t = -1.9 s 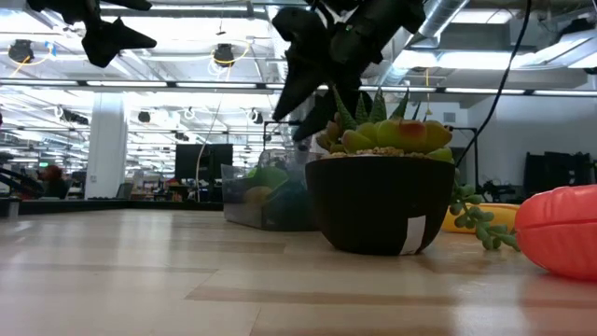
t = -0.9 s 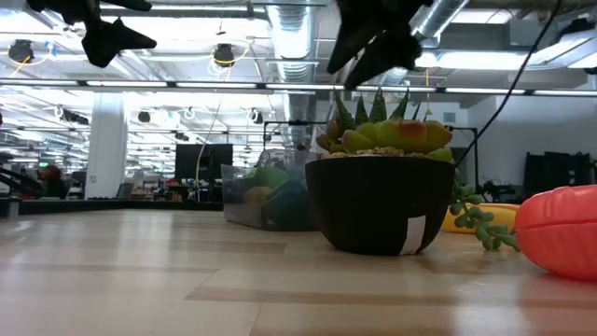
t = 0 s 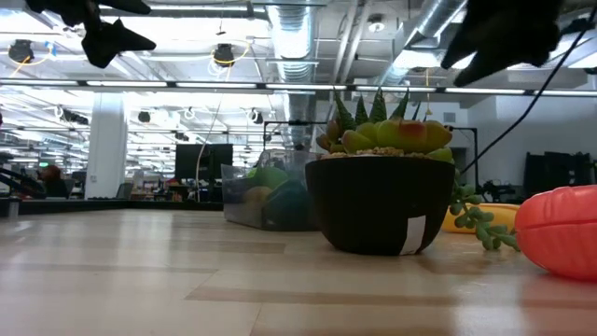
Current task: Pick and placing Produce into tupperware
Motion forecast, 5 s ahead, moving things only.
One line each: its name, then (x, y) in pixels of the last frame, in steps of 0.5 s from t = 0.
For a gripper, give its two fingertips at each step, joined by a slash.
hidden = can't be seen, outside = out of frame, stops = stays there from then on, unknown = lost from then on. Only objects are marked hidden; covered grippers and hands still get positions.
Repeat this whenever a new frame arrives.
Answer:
robot's left gripper: (156, 46)/(150, 14) (155, 47)/(150, 14) (156, 47)/(151, 15) (156, 48)/(153, 17) (156, 49)/(152, 18) (153, 54)/(150, 24) stops
robot's right gripper: (445, 67)/(459, 85) (485, 92)/(497, 112) (507, 136)/(521, 154) (503, 169)/(515, 179) (487, 184)/(494, 190) (476, 193)/(484, 199) (474, 196)/(477, 202) (478, 205)/(480, 212) (485, 214)/(486, 220) (480, 233)/(480, 235) (481, 234)/(482, 236)

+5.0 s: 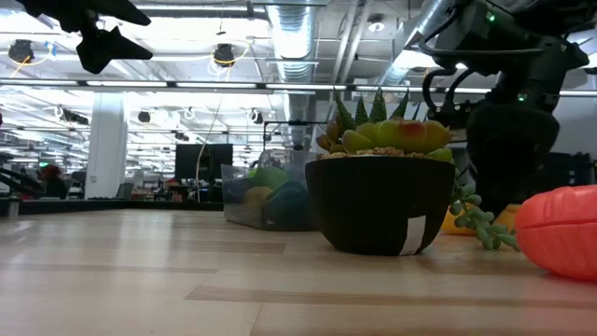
yellow toy squash: (483, 219) (483, 219) (484, 219) (485, 205) (481, 169) (478, 133) (467, 99) (444, 67) (426, 45) (416, 33) (407, 24)
robot's right gripper: (481, 234)/(482, 236) (479, 232)/(481, 234) (488, 229)/(490, 232) (487, 221)/(489, 226) (473, 170)/(478, 180) (470, 133)/(474, 149) (458, 95)/(461, 116) (432, 58)/(434, 82) (416, 41)/(418, 66) (405, 27)/(406, 52) (399, 12)/(399, 39)

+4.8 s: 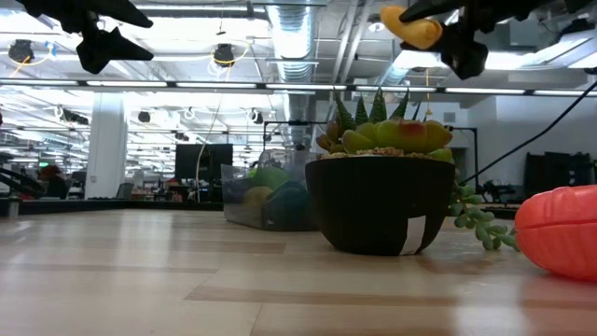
yellow toy squash: (411, 27) (400, 20) (385, 25) (368, 41) (344, 55) (313, 73) (283, 101) (270, 128) (273, 145) (275, 150) hidden
robot's right gripper: (402, 20)/(403, 48) (394, 12)/(395, 40) (377, 17)/(378, 43) (359, 36)/(361, 61) (340, 51)/(342, 76) (304, 65)/(307, 89) (275, 97)/(279, 120) (260, 128)/(267, 148) (268, 148)/(277, 164) stops

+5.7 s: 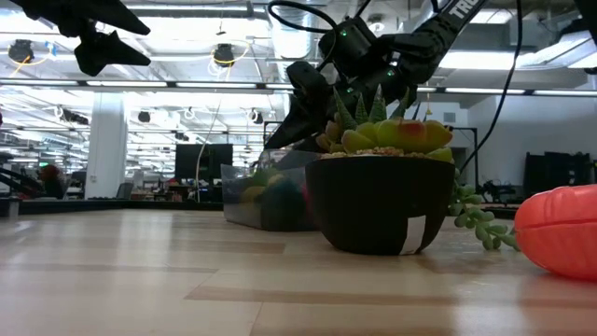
robot's left gripper: (150, 62)/(149, 35) (150, 63)/(149, 35) (150, 63)/(149, 35) (149, 64)/(149, 36) (149, 64)/(148, 36) (149, 64)/(148, 36) (150, 65)/(149, 38) (157, 76)/(158, 52) (175, 70)/(176, 45) (182, 65)/(179, 34) (212, 78)/(213, 33)
robot's right gripper: (267, 149)/(279, 167) (262, 140)/(274, 160) (265, 141)/(276, 161) (281, 106)/(289, 126) (309, 86)/(315, 106) (346, 51)/(352, 70) (406, 28)/(411, 52) outside/(474, 21) outside/(541, 30) outside outside

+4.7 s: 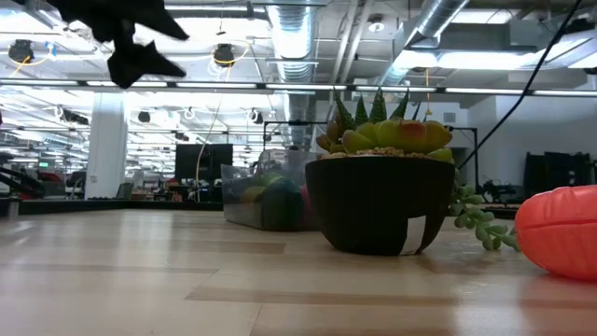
robot's left gripper: (186, 72)/(187, 39) (202, 98)/(200, 50) (103, 59)/outside (63, 61)/outside (70, 54)/outside (73, 48)/outside (73, 50)/outside (85, 26)/outside outside outside outside
robot's right gripper: outside outside outside outside outside outside/(560, 183) (590, 156)/(547, 193) (592, 148)/(546, 188) (557, 141)/(525, 184) (557, 151)/(527, 189) (587, 145)/(546, 190)

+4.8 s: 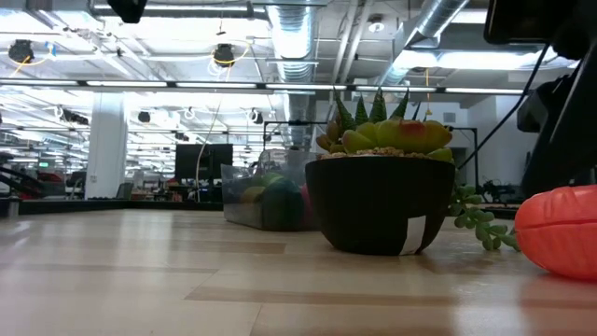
red-orange toy pumpkin: (580, 232) (580, 232) (579, 232) (586, 228) (591, 227) (590, 223) (593, 216) (547, 80) (530, 18) (515, 1) hidden
robot's left gripper: outside outside outside outside outside outside outside (139, 10)/outside (137, 59)/(126, 33) (142, 63)/(132, 36) (142, 64)/(133, 36)
robot's right gripper: (567, 147)/(533, 189) (590, 173)/(551, 206) (587, 174)/(548, 208) outside/(573, 247) outside/(554, 289) outside/(566, 289) outside/(573, 262) (516, 91)/(501, 136) (494, 13)/(483, 71) outside/(474, 5) outside

